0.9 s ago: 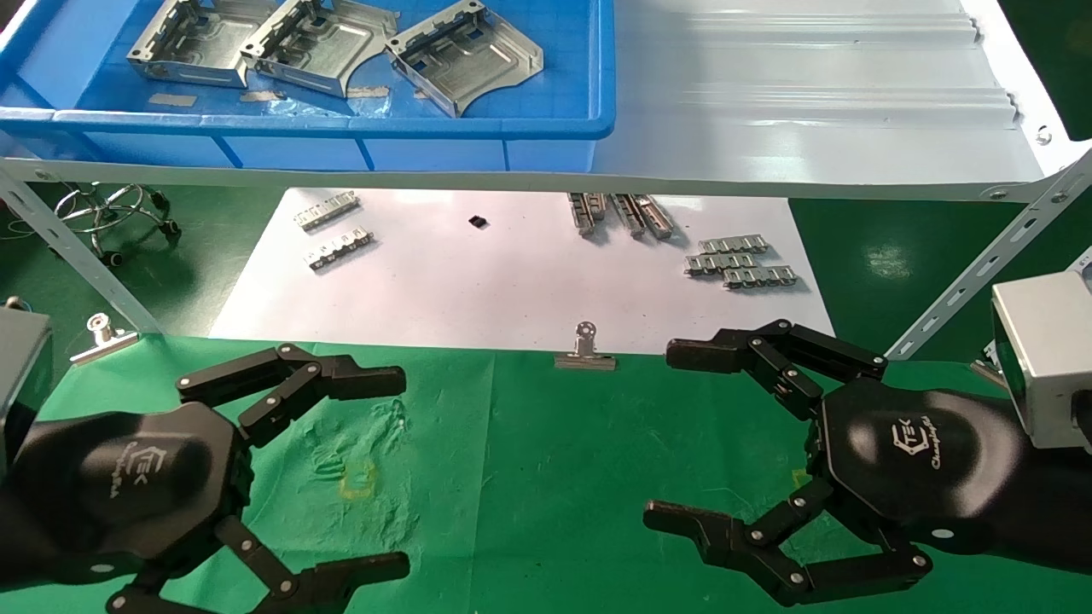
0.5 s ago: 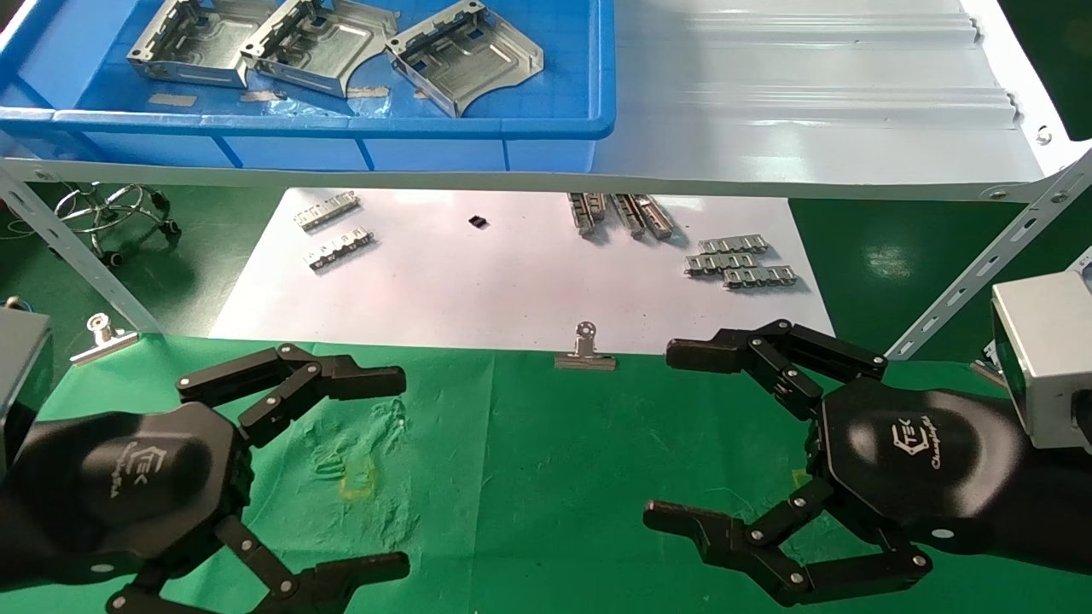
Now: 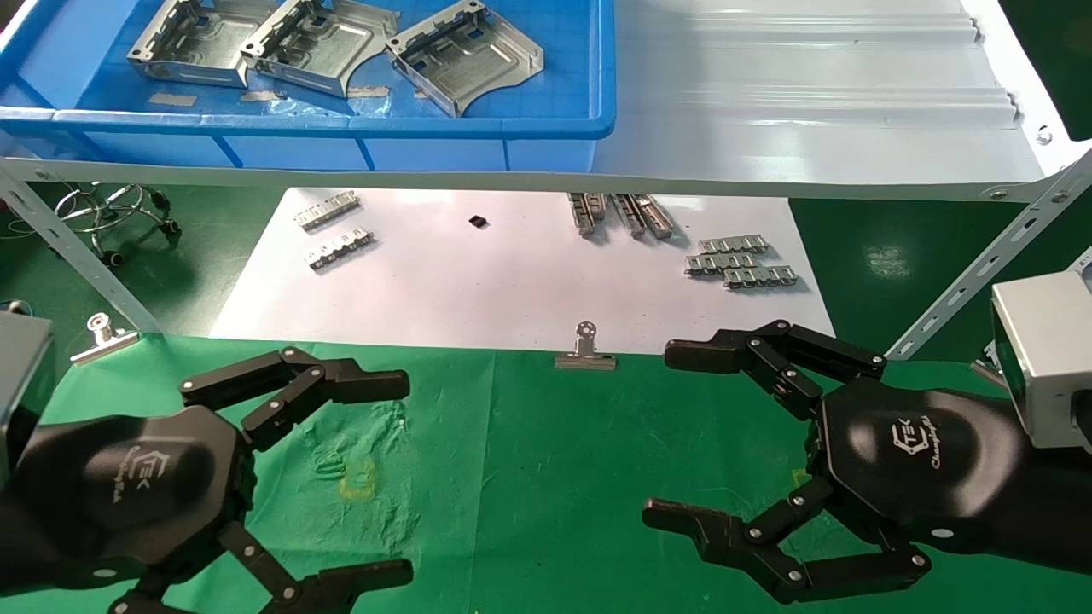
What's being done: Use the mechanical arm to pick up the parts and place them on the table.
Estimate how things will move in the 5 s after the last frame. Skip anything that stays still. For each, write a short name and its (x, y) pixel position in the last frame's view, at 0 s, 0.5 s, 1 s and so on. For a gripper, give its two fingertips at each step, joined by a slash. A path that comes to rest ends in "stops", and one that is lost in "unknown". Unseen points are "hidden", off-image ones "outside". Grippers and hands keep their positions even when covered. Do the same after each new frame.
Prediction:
silver metal bracket plate: (466, 56) (466, 56) (466, 56) (466, 56) (466, 56) (466, 56) (464, 55) (460, 45) (448, 10) (436, 0) (418, 90)
left gripper: (408, 384)/(411, 570) (456, 167)/(495, 264) (472, 86)/(493, 134) (470, 10)/(477, 14) (465, 15)/(471, 20) (466, 24)/(471, 31) (447, 5)/(465, 23) (446, 3)/(457, 14) (431, 1)/(439, 2) (405, 0)/(415, 0) (418, 16)/(429, 30)
right gripper: (665, 353)/(643, 512) (652, 363)/(631, 488) (639, 390)/(628, 455) (630, 412)/(626, 427) stops

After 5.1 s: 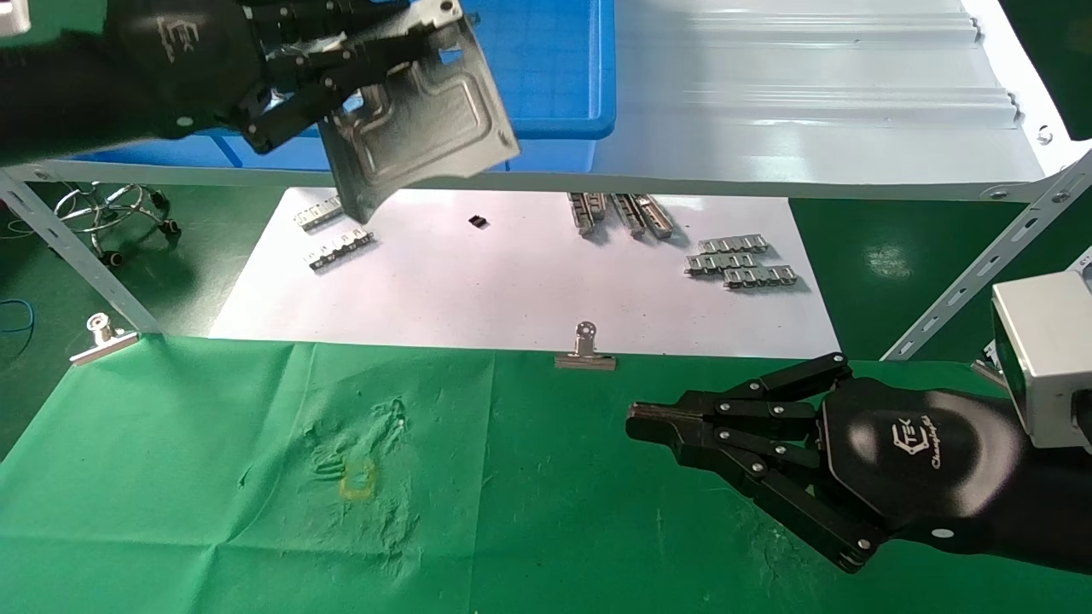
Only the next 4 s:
silver metal bracket plate: (415, 113) (396, 235) (377, 358) (358, 481) stops
left gripper: (423, 20)/(433, 38) (412, 155)/(420, 173) (400, 290)/(406, 308) (389, 425)/(392, 443) (395, 387)/(400, 439) (401, 349)/(408, 434) (403, 327)/(416, 437) (401, 324)/(419, 448) (402, 349)/(414, 504)
right gripper: (630, 413)/(626, 426) (630, 413)/(626, 426) (630, 413)/(626, 426) (630, 413)/(626, 426) (630, 413)/(626, 426) (630, 413)/(626, 426) (632, 396)/(623, 444) (648, 370)/(630, 483) (662, 357)/(640, 506)

